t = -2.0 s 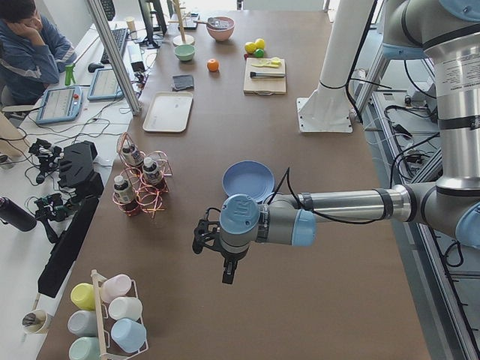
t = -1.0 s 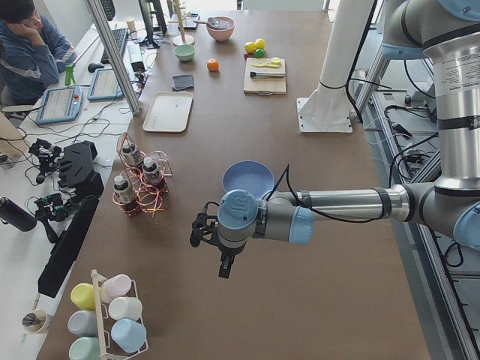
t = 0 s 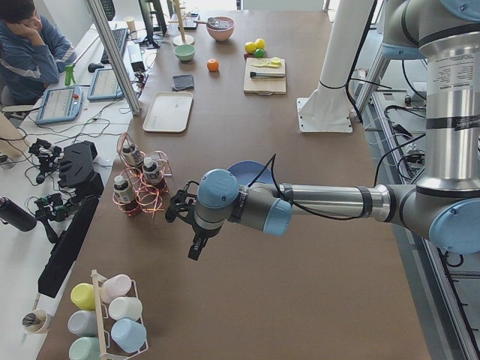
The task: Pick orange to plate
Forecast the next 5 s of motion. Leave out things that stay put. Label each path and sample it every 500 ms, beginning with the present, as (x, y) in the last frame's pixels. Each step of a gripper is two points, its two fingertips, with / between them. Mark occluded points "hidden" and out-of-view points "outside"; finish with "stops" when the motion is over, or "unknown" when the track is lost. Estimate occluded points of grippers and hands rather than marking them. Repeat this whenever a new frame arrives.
blue plate: (248, 181) (248, 181) (248, 181) (248, 181) (248, 181) (248, 181) (246, 171) (233, 140) (231, 114) (240, 107) (244, 109)
robot's left gripper: (195, 253)/(207, 227) (194, 234)/(207, 209) (206, 225)/(215, 201) (225, 217)/(231, 196) (236, 214)/(241, 195) (241, 212)/(245, 196) (242, 196)/(242, 195) (228, 163)/(229, 162) (226, 132)/(226, 131) (240, 121)/(240, 120) (242, 125)/(242, 118)
robot's right gripper: (237, 5)/outside (231, 3)/outside (229, 12)/(229, 5) (227, 27)/(228, 20) (228, 33)/(229, 26) (228, 34)/(229, 27) (228, 34)/(229, 27) (220, 39)/(222, 32) (214, 47)/(216, 40) (212, 55)/(214, 48) (210, 61)/(211, 53)

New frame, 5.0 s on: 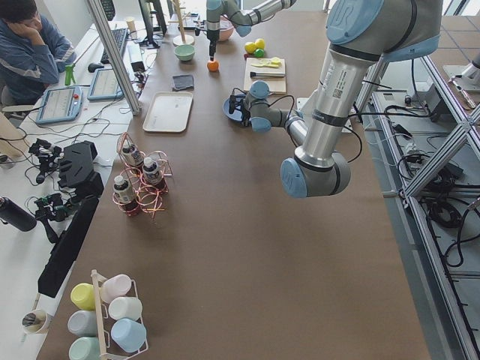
orange: (213, 65) (213, 65) (213, 65) (213, 65) (212, 65) (211, 65) (220, 75) (230, 87) (241, 100) (242, 103) (243, 106)
robot's left gripper: (242, 125)/(242, 118) (242, 128)/(243, 113) (241, 128)/(242, 112) (238, 128)/(240, 112) (222, 143)/(226, 126) (196, 185)/(205, 165) (180, 240)/(197, 218) (193, 260)/(206, 235) (197, 262)/(209, 237) stops
robot's right gripper: (210, 61)/(211, 53) (209, 63)/(211, 55) (210, 64)/(211, 56) (211, 67)/(212, 59) (211, 68)/(212, 61) (209, 68)/(211, 61) (208, 71)/(211, 65) (223, 81)/(226, 75) (237, 101)/(240, 93) (241, 110)/(243, 101) (241, 111)/(244, 102)

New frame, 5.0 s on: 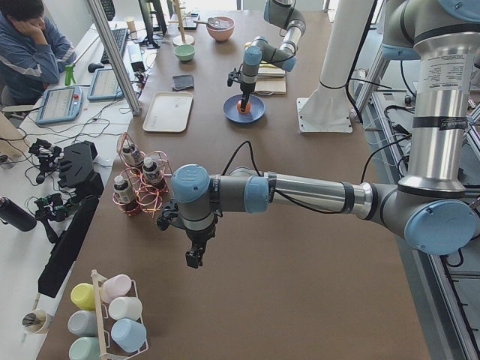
robot's left gripper: (199, 263)/(211, 237) (200, 265)/(211, 239) (203, 267)/(214, 241) (203, 267)/(214, 241) (204, 266)/(215, 240) (208, 266)/(218, 239) (208, 267)/(218, 240) (211, 272)/(220, 245) (213, 278)/(223, 250) stops
robot's right gripper: (241, 111)/(244, 102) (235, 106)/(238, 96) (210, 71)/(212, 61) (214, 29)/(212, 21) (229, 9)/(227, 2) (239, 4)/outside stops

